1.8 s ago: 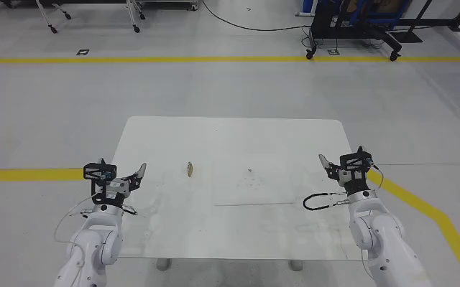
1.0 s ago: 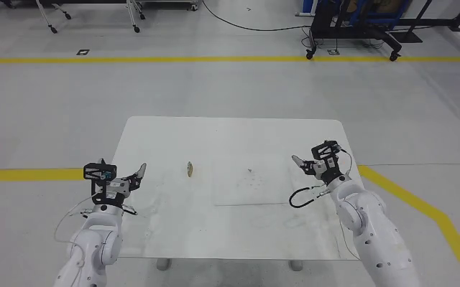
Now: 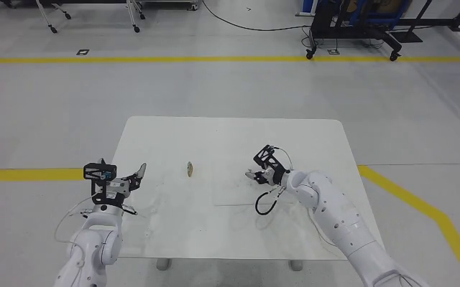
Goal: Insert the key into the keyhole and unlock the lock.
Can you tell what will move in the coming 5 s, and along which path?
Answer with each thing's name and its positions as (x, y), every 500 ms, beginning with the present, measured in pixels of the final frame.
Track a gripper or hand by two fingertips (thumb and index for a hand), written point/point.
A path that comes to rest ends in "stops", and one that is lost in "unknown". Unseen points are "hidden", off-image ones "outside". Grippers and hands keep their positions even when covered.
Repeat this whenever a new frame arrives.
small silver key: (250, 171) (254, 169) (257, 166) (257, 164) (250, 163) (243, 163) (224, 172) (216, 182) (214, 187) stops
robot's left gripper: (102, 160)/(149, 165) (102, 160)/(149, 165) (102, 160)/(149, 165) (102, 160)/(149, 165) (113, 162)/(155, 165) (178, 180)/(178, 175) (200, 188)/(200, 192) (212, 189)/(213, 191) (212, 188)/(212, 188) stops
robot's right gripper: (245, 176)/(261, 160) (249, 170)/(253, 165) (257, 163)/(258, 163) (260, 160)/(261, 160) (260, 161)/(260, 161) (248, 161)/(248, 160) (227, 169)/(227, 169) (215, 181)/(215, 181) (213, 187)/(213, 187) stops

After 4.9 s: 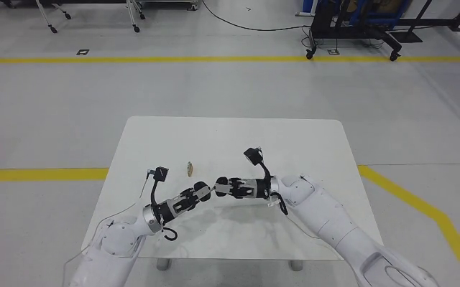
small silver key: (213, 189) (213, 189) (213, 189) (212, 189) (213, 193) (220, 208) (220, 207) (219, 205) (231, 190) (247, 171) (247, 171)
robot's left gripper: (211, 188)/(211, 188) (212, 189)/(212, 190) (212, 188)/(213, 190) (212, 189)/(212, 190) (212, 196)/(212, 196) (219, 211)/(219, 211) (219, 209)/(220, 209) (219, 208)/(219, 208) (192, 177)/(202, 188) (170, 158)/(204, 176) (180, 156)/(200, 164)
robot's right gripper: (214, 187)/(214, 187) (214, 187)/(214, 187) (212, 187)/(212, 187) (212, 187)/(212, 186) (231, 204)/(231, 186) (225, 207)/(225, 196) (222, 207)/(222, 200) (220, 203)/(220, 203) (236, 181)/(236, 181) (251, 170)/(251, 170) (251, 170)/(251, 170)

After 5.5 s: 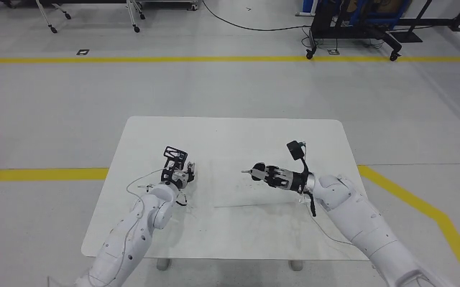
small silver key: (247, 171) (247, 171) (247, 171) (247, 171) (247, 171) (247, 171) (247, 166) (239, 155) (231, 141) (221, 134) (221, 128)
brass padlock: (190, 169) (190, 171) (190, 174) (193, 174) (198, 173) (201, 171) (201, 163) (200, 149) (207, 143) (209, 151) (203, 152)
robot's left gripper: (185, 160)/(196, 164) (188, 166)/(189, 166) (185, 167)/(196, 172) (185, 169)/(192, 172) (191, 168)/(192, 168) (197, 164)/(197, 164) (198, 165)/(199, 165) (194, 141)/(193, 140) (200, 139)/(200, 139) (209, 144)/(209, 143) (207, 141)/(207, 141)
robot's right gripper: (251, 170)/(251, 170) (251, 170)/(251, 170) (251, 170)/(251, 170) (251, 170)/(251, 170) (251, 170)/(251, 170) (251, 170)/(251, 170) (251, 170)/(251, 170) (239, 149)/(239, 149) (235, 143)/(235, 143) (226, 131)/(226, 131) (219, 131)/(219, 131)

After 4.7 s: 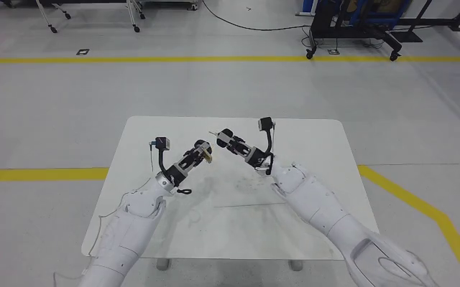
small silver key: (214, 134) (225, 124) (219, 131) (215, 138) (213, 144) (210, 150) stops
brass padlock: (206, 154) (201, 151) (201, 149) (200, 148) (200, 147) stops
robot's left gripper: (209, 142)/(209, 142) (204, 140)/(204, 140) (206, 140)/(206, 140) (205, 138)/(204, 137) (200, 136)/(200, 135) stops
robot's right gripper: (218, 134)/(218, 134) (228, 125)/(228, 125) (230, 129)/(230, 129) (216, 144)/(216, 144) (214, 151)/(214, 151) (211, 154)/(211, 154) stops

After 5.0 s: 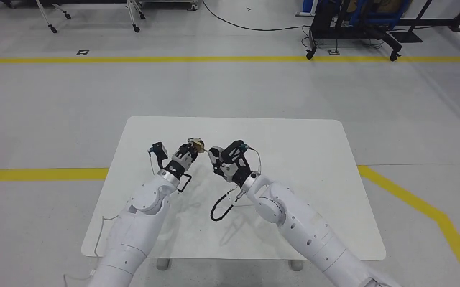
brass padlock: (197, 145) (198, 145) (199, 146) (200, 147) (201, 149) (203, 151) (206, 150) (204, 148) stops
robot's left gripper: (200, 137)/(200, 137) (200, 138)/(200, 137) (202, 138)/(202, 138) (199, 136)/(199, 136) (198, 136)/(198, 135) (208, 144)/(207, 144) (214, 145)/(214, 145) (211, 142)/(211, 142) (202, 137)/(202, 137) stops
robot's right gripper: (209, 151)/(209, 151) (208, 151)/(208, 151) (206, 151)/(206, 151) (195, 160)/(218, 142) (209, 157)/(226, 147) (214, 153)/(214, 153) (206, 156)/(206, 156) (209, 152)/(209, 152) (209, 161)/(221, 149) (207, 157)/(217, 152) (210, 152)/(210, 152)

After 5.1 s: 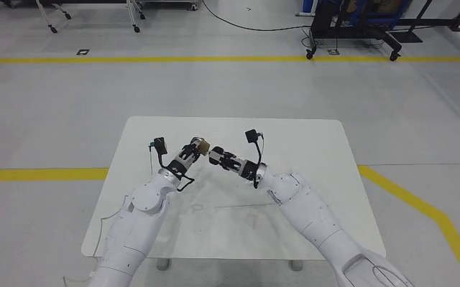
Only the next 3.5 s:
small silver key: (208, 151) (212, 149) (214, 148) (217, 149) (218, 148) (220, 161) (226, 180) (226, 176)
brass padlock: (203, 146) (204, 144) (207, 143) (210, 144) (211, 145) (214, 155) (226, 171) (230, 169)
first person's right hand: outside outside outside (33, 27)/(30, 31) (118, 28)/(115, 32) (187, 38)/(182, 41) (257, 41)/(255, 48) (328, 37)/(325, 44)
second person's left hand: outside outside outside outside (88, 37)/(91, 42) (106, 31)/(109, 34) outside outside
third person's right hand: outside outside outside outside outside outside (40, 62)/(41, 68) (99, 54)/(95, 59)
robot's left gripper: (204, 138)/(204, 138) (204, 135)/(204, 135) (207, 136)/(207, 136) (208, 136)/(208, 136) (206, 136)/(206, 136) (209, 140)/(209, 140) (227, 165)/(231, 165) (203, 150)/(225, 153)
robot's right gripper: (209, 152)/(209, 152) (213, 148)/(213, 148) (215, 148)/(215, 149) (218, 147)/(218, 147) (222, 146)/(221, 147) (265, 119)/(241, 144) (294, 112)/(263, 133) (302, 109)/(271, 128)

